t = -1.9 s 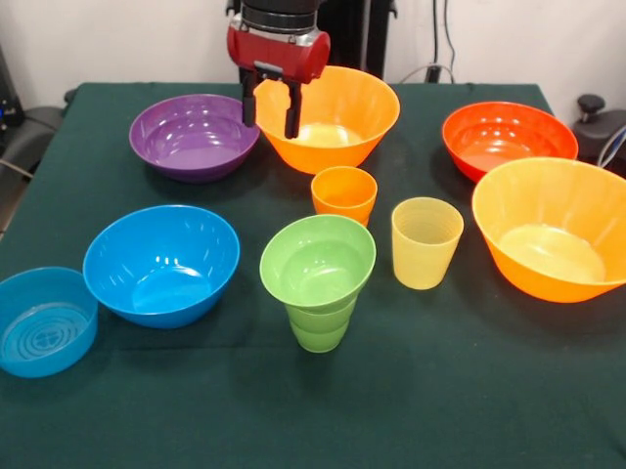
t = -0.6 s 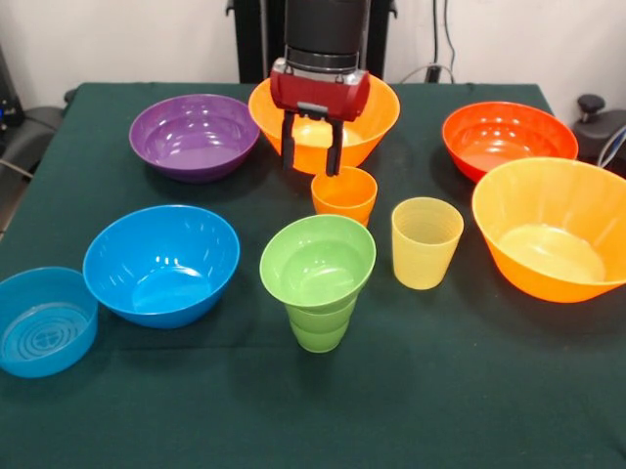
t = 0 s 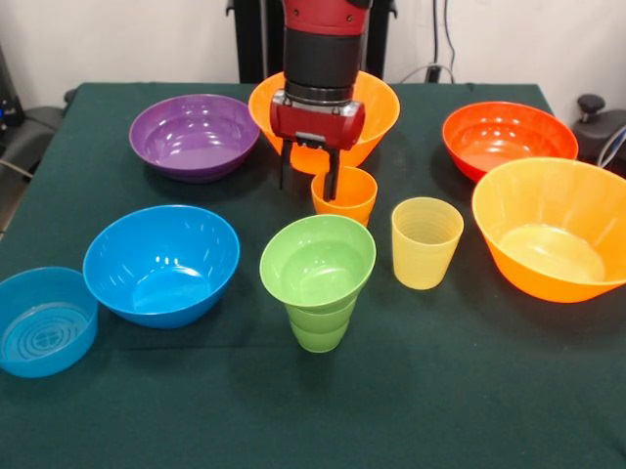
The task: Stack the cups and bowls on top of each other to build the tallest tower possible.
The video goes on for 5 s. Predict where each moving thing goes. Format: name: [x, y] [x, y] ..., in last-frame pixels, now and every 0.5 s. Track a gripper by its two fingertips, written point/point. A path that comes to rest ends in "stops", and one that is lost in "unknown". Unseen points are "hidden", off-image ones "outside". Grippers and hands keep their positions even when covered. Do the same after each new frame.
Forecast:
orange cup: [343, 203] [341, 202] [334, 197] [334, 197] [330, 186] [336, 152] [344, 109] [324, 61] [273, 33] [251, 27] [132, 34]
gripper: [324, 188]/[293, 180] [323, 195]/[292, 187] [308, 191]/[308, 191] [308, 191]/[308, 191] [304, 185]/[304, 185] [304, 156]/[304, 156] [315, 117]/[315, 117] [300, 59]/[300, 59] [240, 27]/[240, 27] [225, 22]/[225, 22] [140, 27]/[140, 27]

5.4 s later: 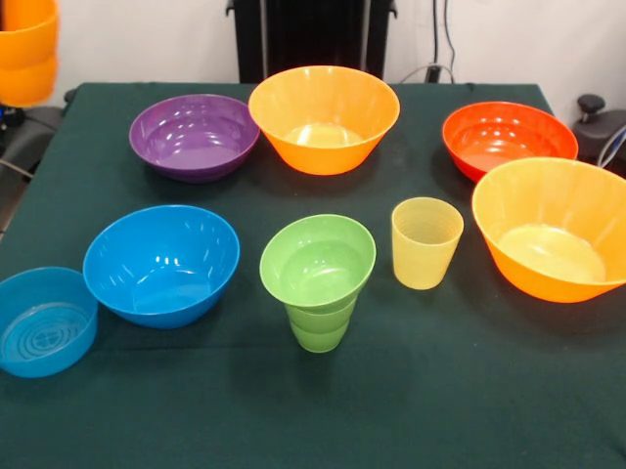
orange cup: [15, 41] [0, 74] [0, 122] [0, 173] [4, 187] [33, 186] [97, 182] [207, 176] [309, 173] [398, 171] [383, 178]
gripper: [20, 29]/[20, 29] outside outside outside outside outside [53, 175]/[53, 175] [151, 168]/[151, 168] [274, 169]/[274, 169] [342, 168]/[342, 168] [339, 174]/[339, 174]

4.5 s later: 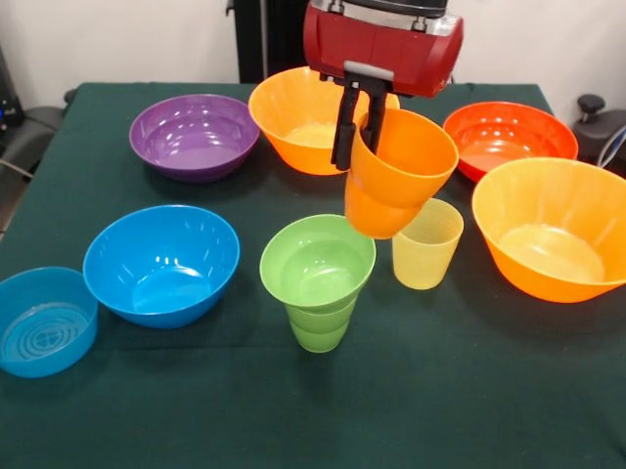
orange cup: [398, 171] [383, 178] [341, 172] [294, 171] [292, 189] [329, 196] [345, 200] [331, 208] [327, 223] [331, 233] [337, 239]
gripper: [342, 168]/[342, 168] [339, 174]/[339, 174] [306, 166]/[306, 166] [252, 162]/[252, 162] [247, 179]/[247, 179] [284, 192]/[284, 192] [305, 195]/[305, 195] [296, 202]/[296, 202] [289, 214]/[289, 214] [293, 226]/[293, 226] [299, 230]/[299, 230]

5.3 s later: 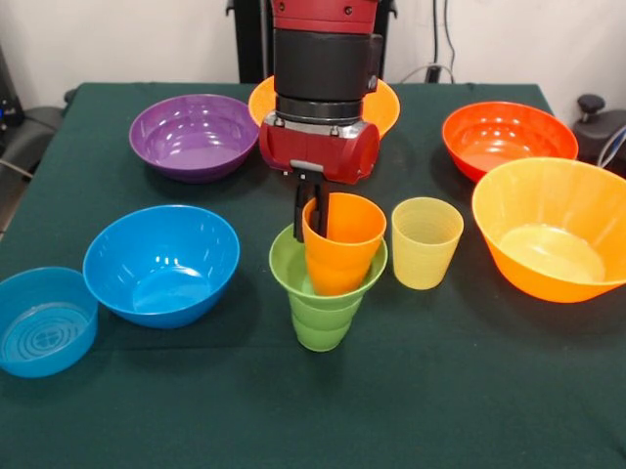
orange cup: [342, 244] [338, 247] [320, 248] [312, 247] [315, 247] [317, 248] [319, 249] stops
green bowl: [328, 262] [332, 263] [318, 265] [310, 264] [313, 264] [315, 265] [316, 266] stops
gripper: [306, 235]/[306, 235] [308, 240]/[308, 240] [291, 240]/[291, 240] [281, 239]/[281, 239] [283, 239]/[283, 239] [284, 241]/[284, 241] [286, 242]/[286, 242] [287, 243]/[287, 243] stops

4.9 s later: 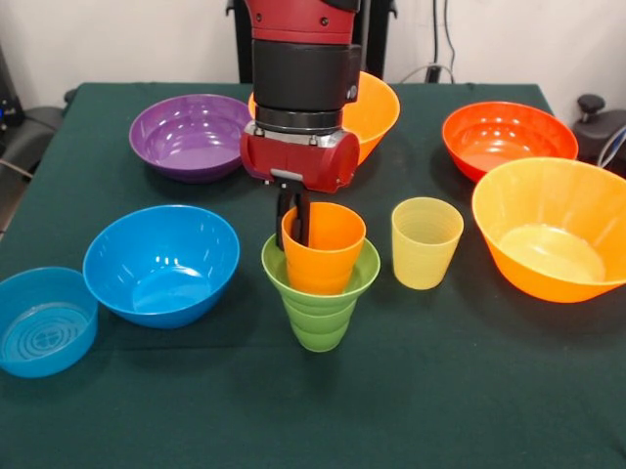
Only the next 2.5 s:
orange cup: [323, 252] [325, 250] [326, 249] [326, 249] [315, 244] [313, 243]
green bowl: [321, 268] [322, 266] [323, 266] [323, 266] [312, 259] [310, 257]
gripper: [290, 246]/[290, 246] [294, 242]/[294, 242] [296, 240]/[296, 240] [296, 240]/[296, 240] [297, 241]/[297, 240] [316, 246]/[281, 236]

